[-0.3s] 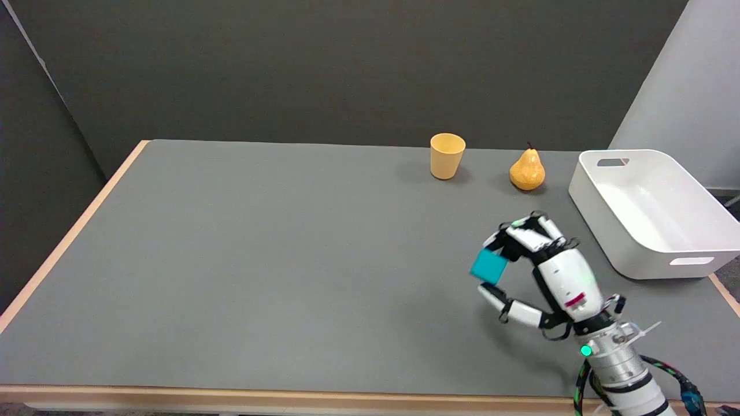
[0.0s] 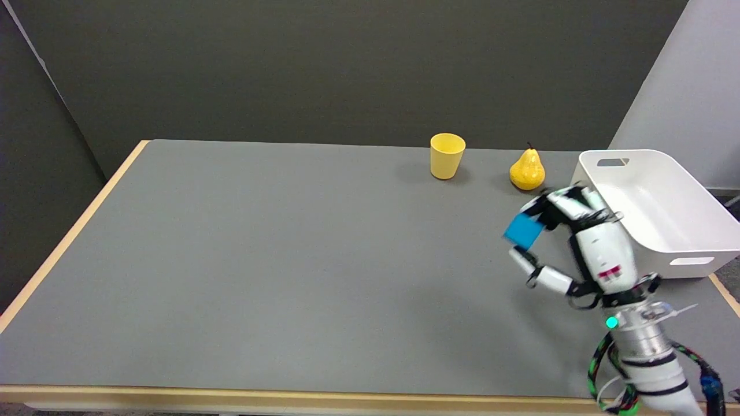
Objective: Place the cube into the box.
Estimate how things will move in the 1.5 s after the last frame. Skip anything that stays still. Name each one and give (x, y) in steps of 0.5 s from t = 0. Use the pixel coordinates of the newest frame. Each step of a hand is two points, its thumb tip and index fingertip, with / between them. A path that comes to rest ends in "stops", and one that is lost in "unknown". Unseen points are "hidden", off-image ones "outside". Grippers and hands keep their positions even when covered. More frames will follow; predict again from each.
teal cube: (524, 231) (588, 177) (635, 149) (656, 162)
white robot hand: (513, 251)/(525, 210) (577, 195)/(595, 157) (622, 167)/(646, 129) (643, 177)/(669, 141)

